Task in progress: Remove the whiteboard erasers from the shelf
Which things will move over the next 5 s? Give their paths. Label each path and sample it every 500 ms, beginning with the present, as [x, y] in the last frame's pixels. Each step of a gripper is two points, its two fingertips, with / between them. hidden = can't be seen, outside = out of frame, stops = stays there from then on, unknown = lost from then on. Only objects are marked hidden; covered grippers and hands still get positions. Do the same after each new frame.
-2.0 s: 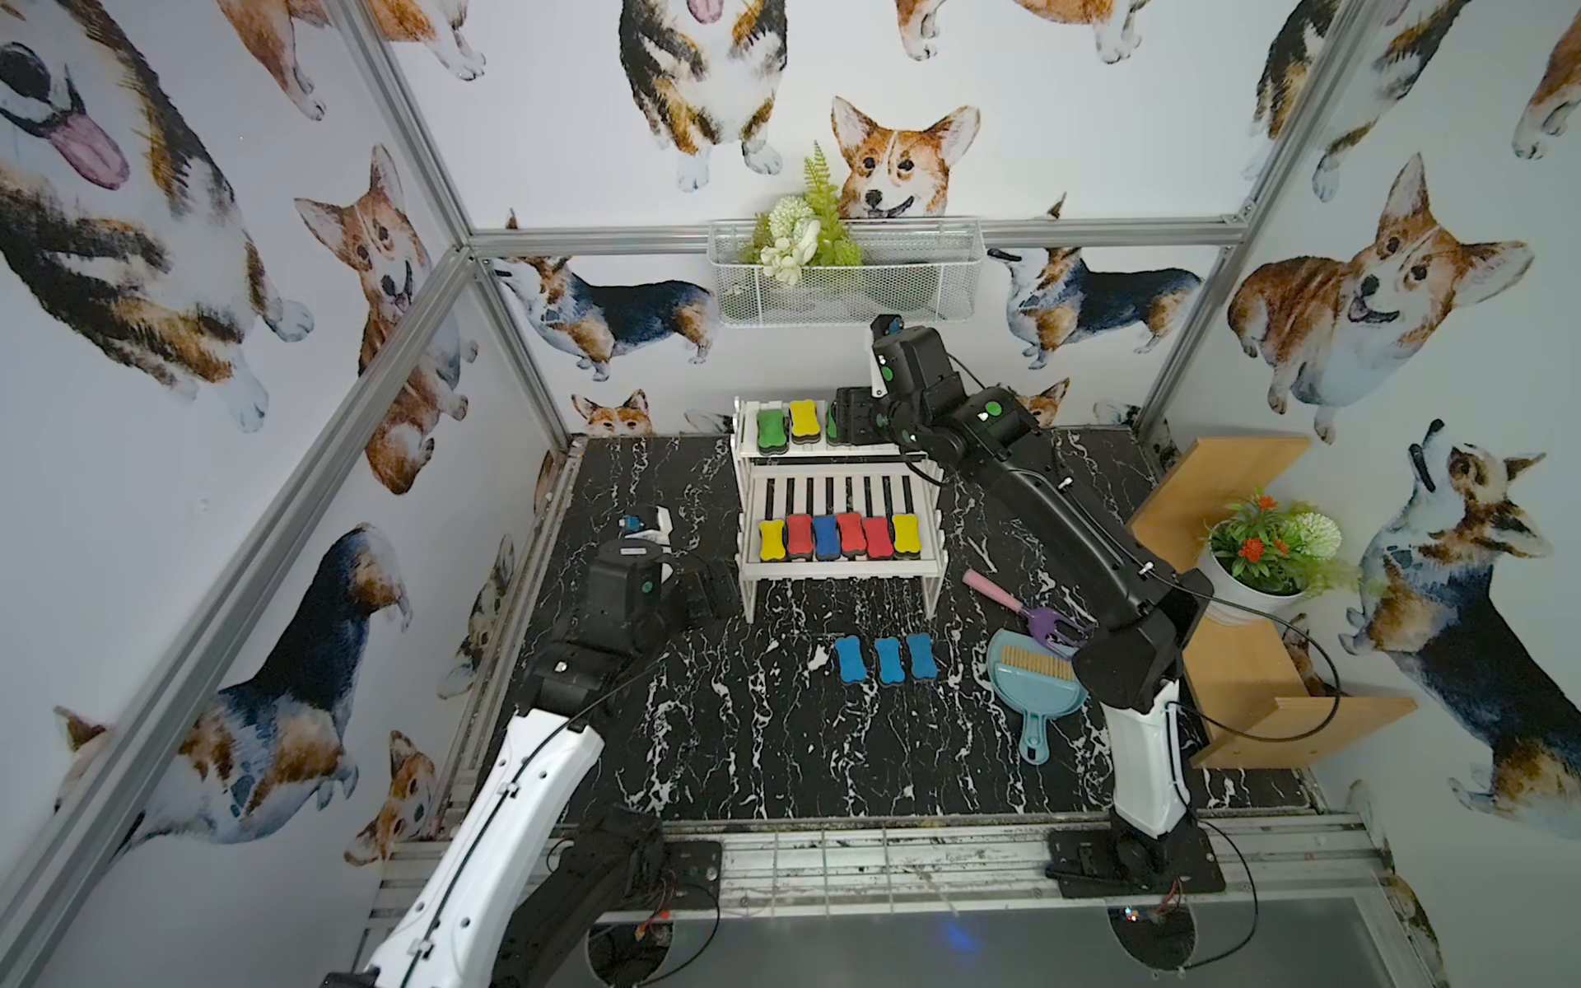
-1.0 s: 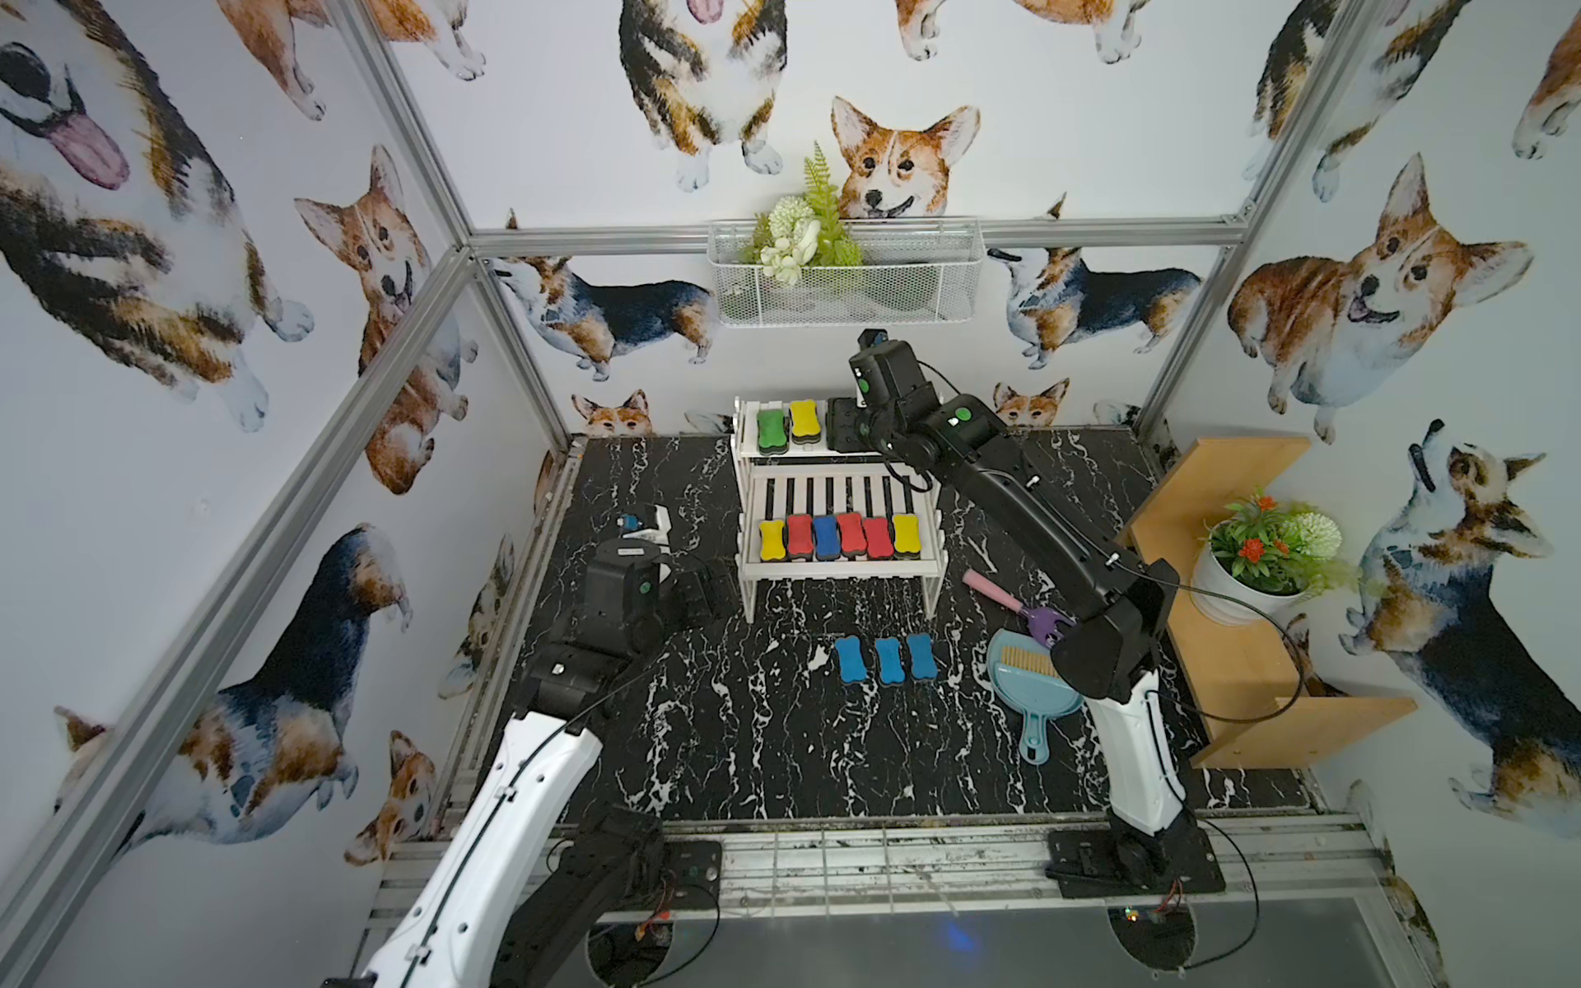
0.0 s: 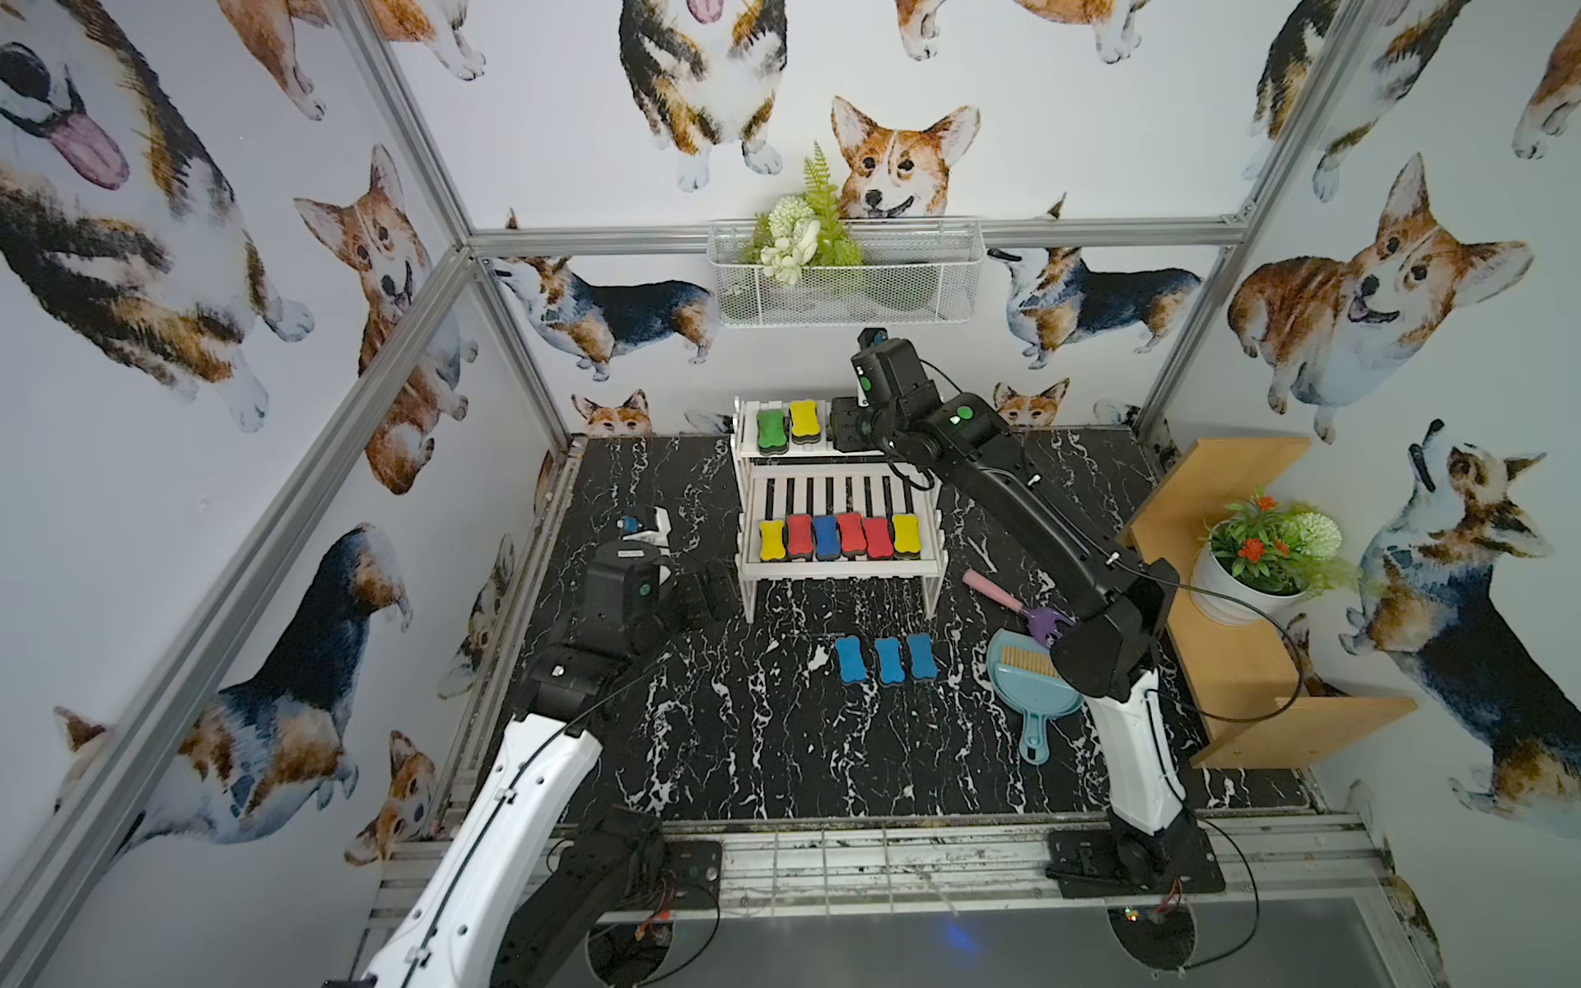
green eraser: hidden hidden hidden hidden [838, 519] [815, 631] [800, 640] hidden hidden hidden [815, 655]
left gripper: [736, 610]/[731, 566] [736, 610]/[731, 566] [734, 611]/[729, 566] [731, 612]/[726, 567] [719, 610]/[710, 565] [699, 601]/[684, 557] [695, 605]/[681, 561] [697, 613]/[684, 568] [699, 617]/[687, 573] [709, 635]/[699, 590] [732, 632]/[725, 588]
right gripper: [835, 442]/[835, 408] [833, 438]/[833, 405] [836, 446]/[835, 415] [842, 461]/[840, 430] [840, 541]/[836, 512] [816, 654]/[814, 624] [801, 664]/[800, 634] [810, 672]/[808, 640] [813, 674]/[810, 637] [790, 674]/[788, 632] [816, 549]/[811, 505]

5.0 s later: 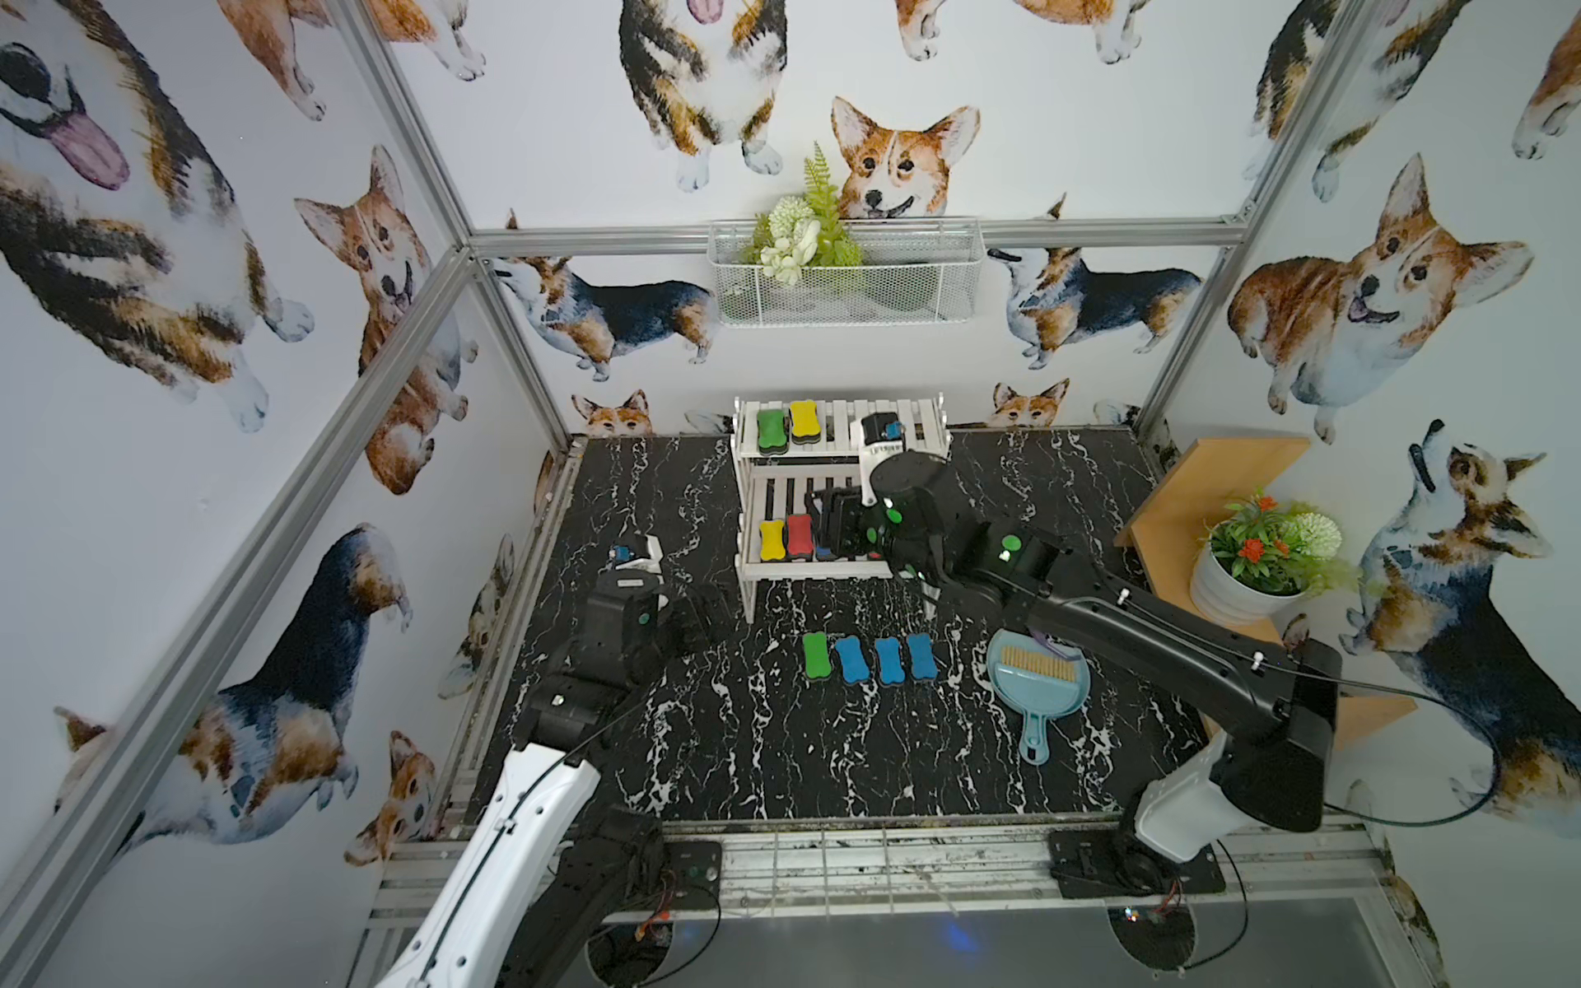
yellow eraser: [803, 420] [803, 420] [803, 420] [804, 420] [818, 422] hidden hidden [833, 474] [822, 611] hidden hidden
left gripper: [734, 632]/[726, 588] [731, 620]/[723, 575] [726, 617]/[719, 573] [726, 617]/[719, 573] [726, 617]/[718, 573] [724, 617]/[716, 573] [720, 617]/[712, 573] [706, 617]/[694, 573] [700, 605]/[685, 560] stops
right gripper: [818, 541]/[813, 496] [804, 438]/[801, 394] [813, 447]/[810, 408] [811, 446]/[811, 407] [817, 442]/[814, 405] [795, 450]/[792, 416] [807, 461]/[804, 429] [832, 492]/[827, 462] [824, 634]/[822, 604] [767, 670]/[767, 640] [771, 670]/[771, 638]

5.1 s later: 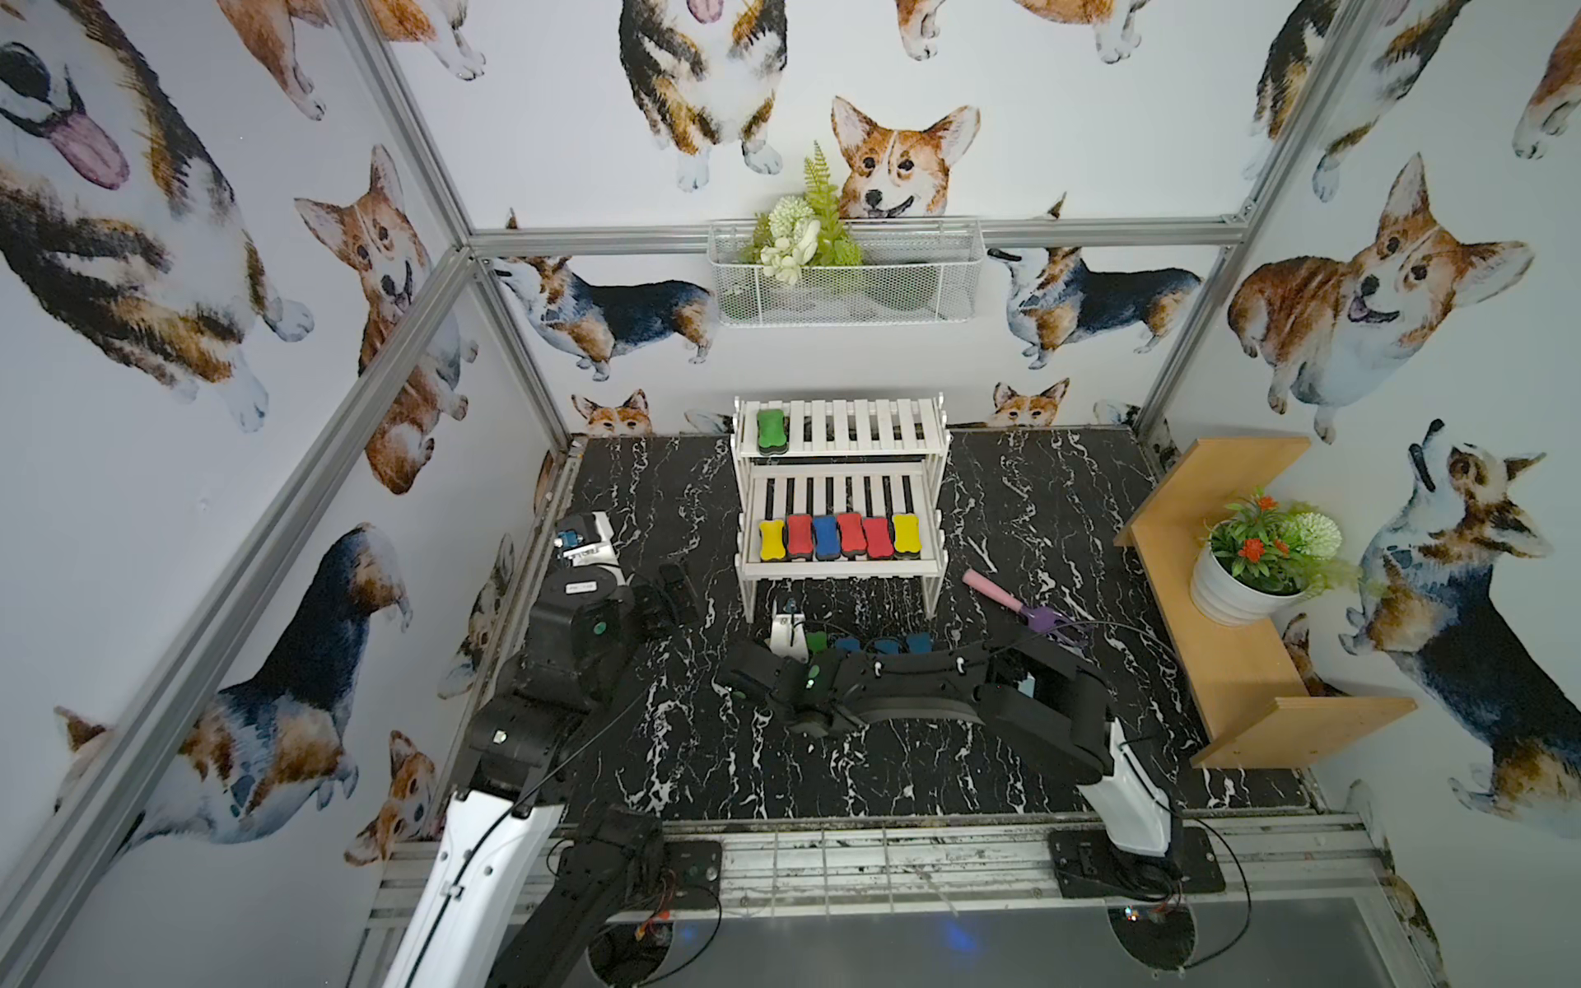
green eraser: [771, 430] [771, 430] [771, 430] hidden hidden hidden hidden [719, 499] hidden hidden hidden
left gripper: [694, 610]/[679, 566] [694, 613]/[679, 568] [707, 588]/[697, 543] [785, 477]/[784, 432] [790, 454]/[792, 416] [784, 447]/[786, 415] [764, 460]/[767, 430] [719, 550]/[725, 521] [723, 669]/[731, 639] [731, 680]/[739, 647] [731, 682]/[739, 647]
right gripper: [773, 669]/[773, 637] [778, 669]/[778, 632] [768, 672]/[768, 630] [871, 667]/[868, 625] [904, 666]/[902, 622] [922, 664]/[922, 620] [929, 664]/[929, 619] stops

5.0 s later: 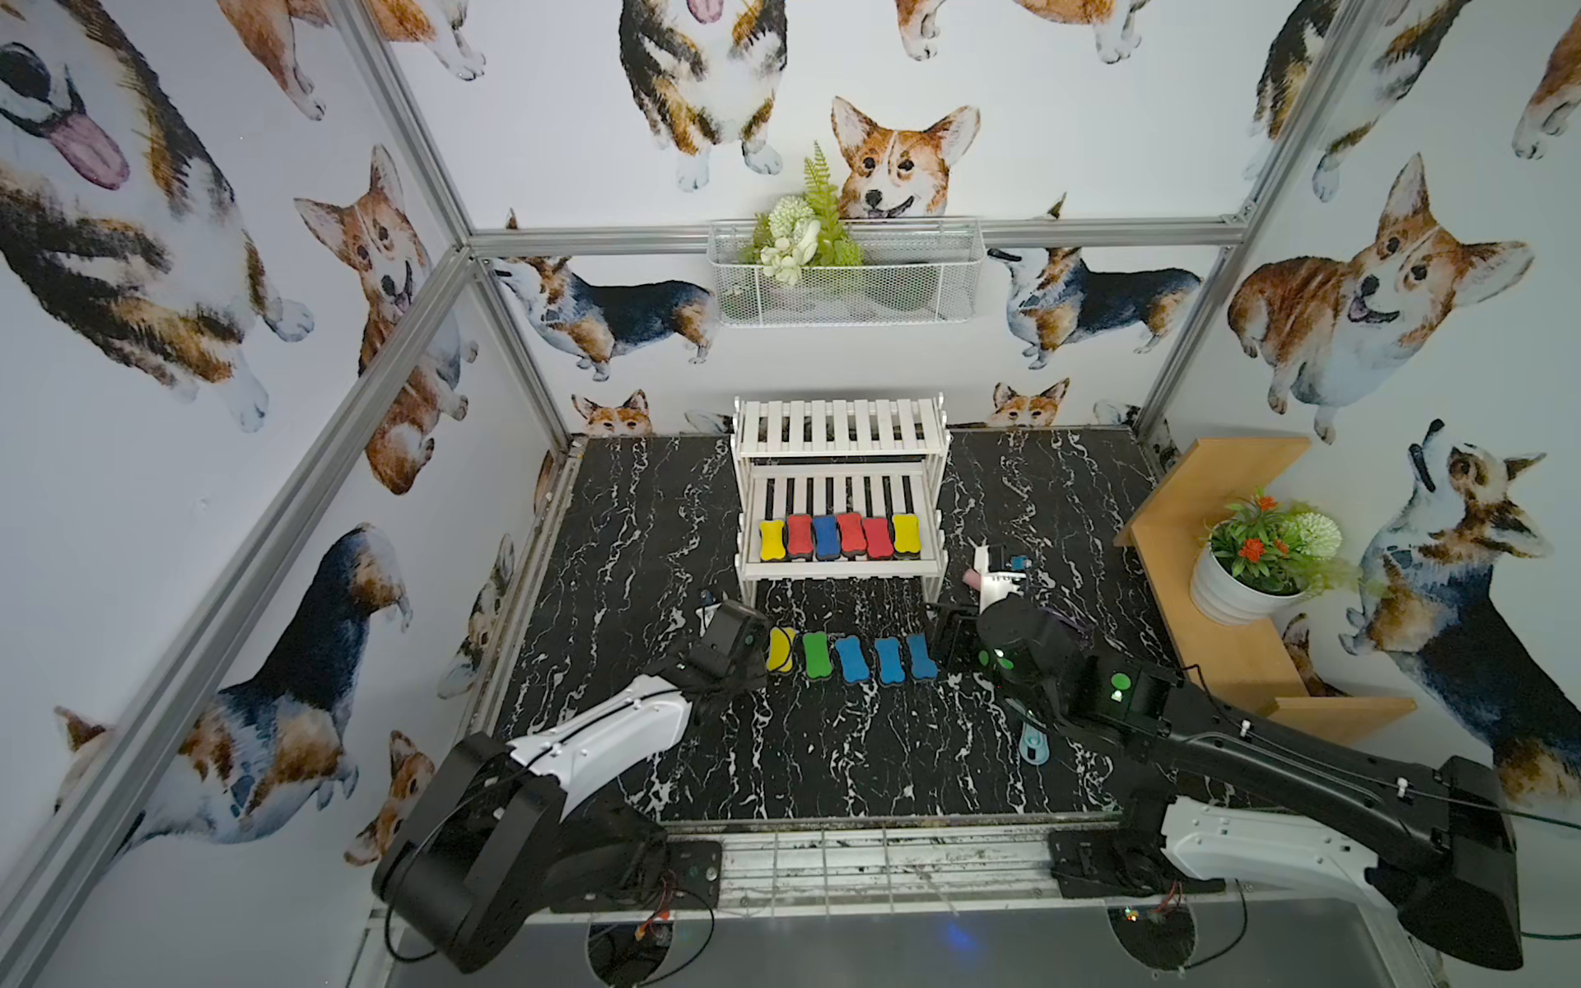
yellow eraser: [907, 534] [907, 534] hidden hidden hidden hidden hidden hidden [919, 566] hidden hidden
left gripper: [731, 682]/[739, 647] [746, 664]/[751, 622] [752, 624]/[749, 581] [744, 613]/[734, 568] [737, 617]/[725, 572] [736, 620]/[724, 576] [736, 622]/[724, 578] [736, 624]/[724, 579] stops
right gripper: [939, 662]/[939, 617] [936, 637]/[936, 593] [920, 584]/[919, 541] [899, 556]/[897, 516] [899, 554]/[897, 514] [896, 553]/[894, 514] [894, 551]/[891, 516] [897, 558]/[894, 524] [921, 612]/[916, 580] [928, 720]/[925, 688] [911, 666]/[909, 630]

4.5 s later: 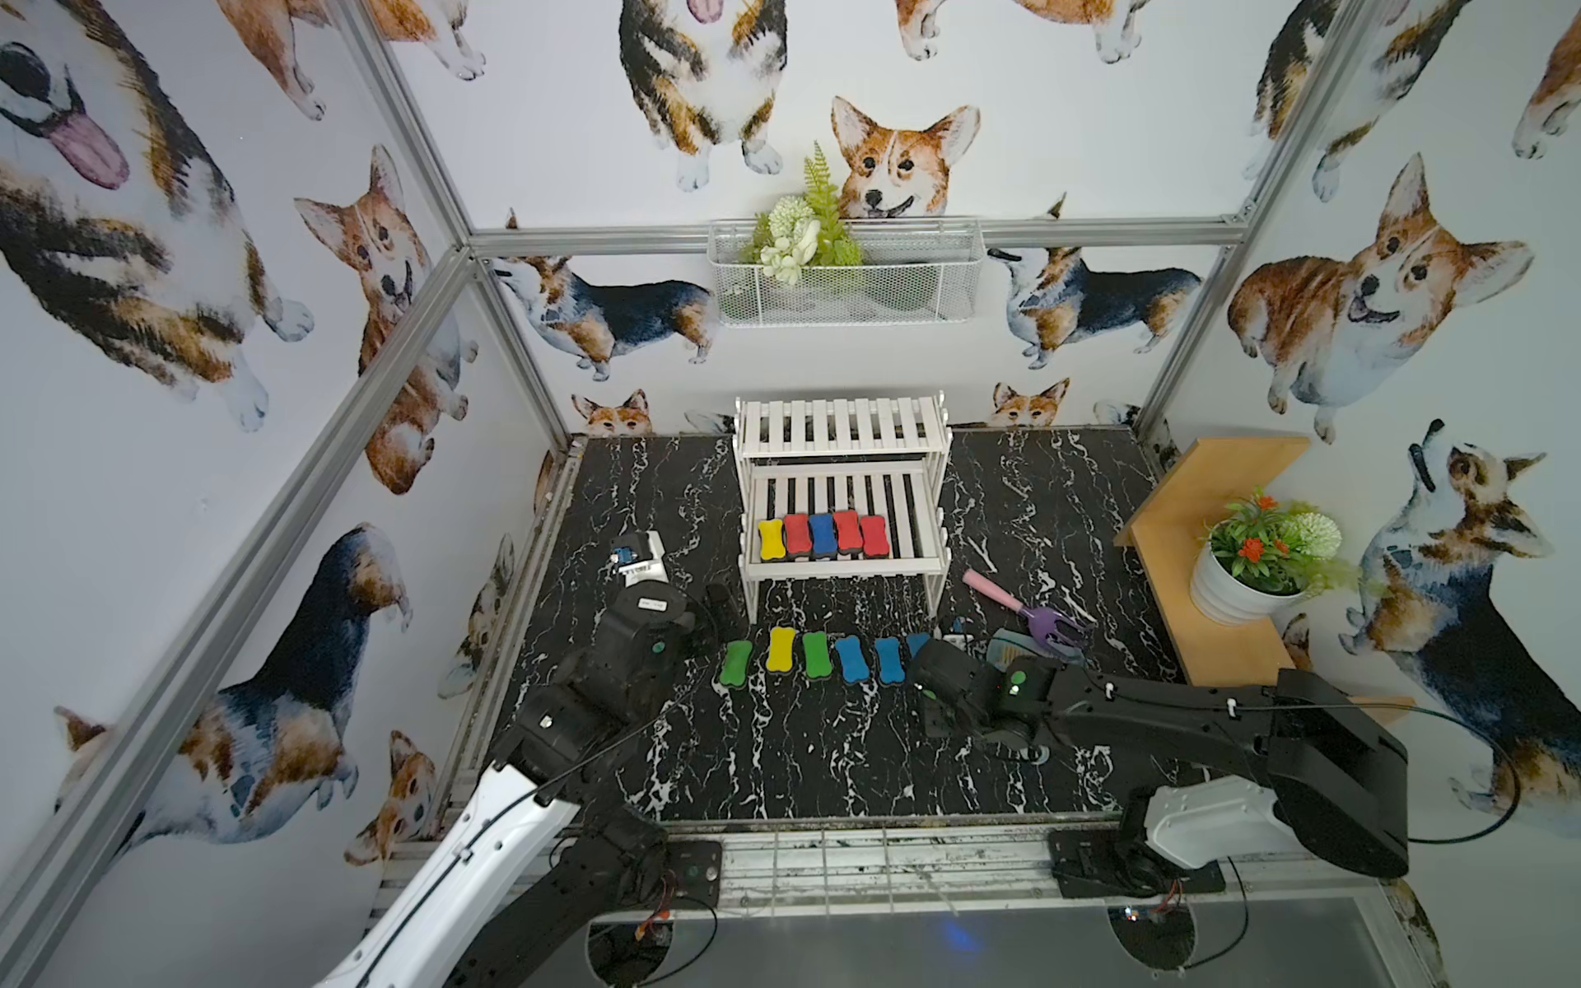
red eraser: [874, 536] [874, 536] [874, 536] [874, 536] hidden [874, 536] hidden hidden [890, 568] [899, 677] hidden
right gripper: [929, 724]/[926, 692] [912, 669]/[910, 634] [896, 615]/[893, 576] [880, 561]/[877, 519] [873, 556]/[871, 518] [877, 554]/[874, 517] [877, 547]/[874, 512] [880, 553]/[877, 519] [891, 590]/[888, 557] [900, 703]/[895, 671] [892, 726]/[889, 694]

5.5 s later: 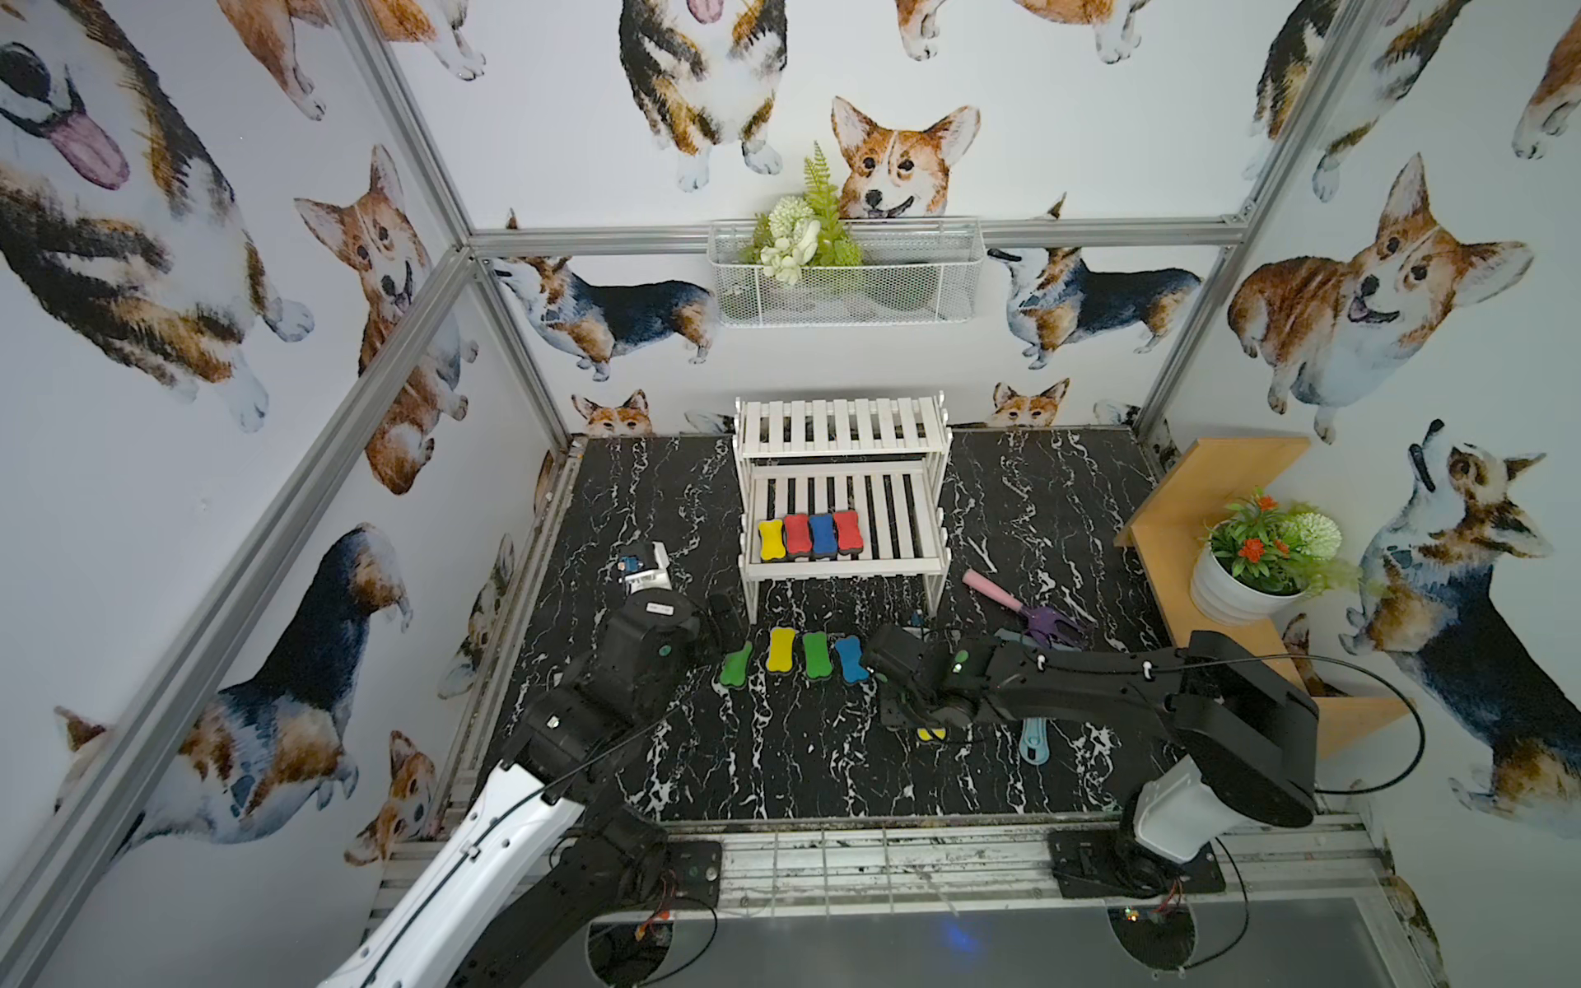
red eraser: [847, 531] [847, 531] [847, 531] [847, 530] [845, 529] [857, 531] [857, 531] hidden hidden [869, 545] [880, 593]
right gripper: [887, 724]/[884, 684] [865, 669]/[863, 628] [858, 599]/[856, 558] [856, 554]/[853, 514] [853, 555]/[850, 516] [867, 558]/[865, 519] [855, 553]/[852, 514] [852, 551]/[850, 516] [856, 545]/[854, 511] [870, 568]/[867, 535] [882, 615]/[877, 583]

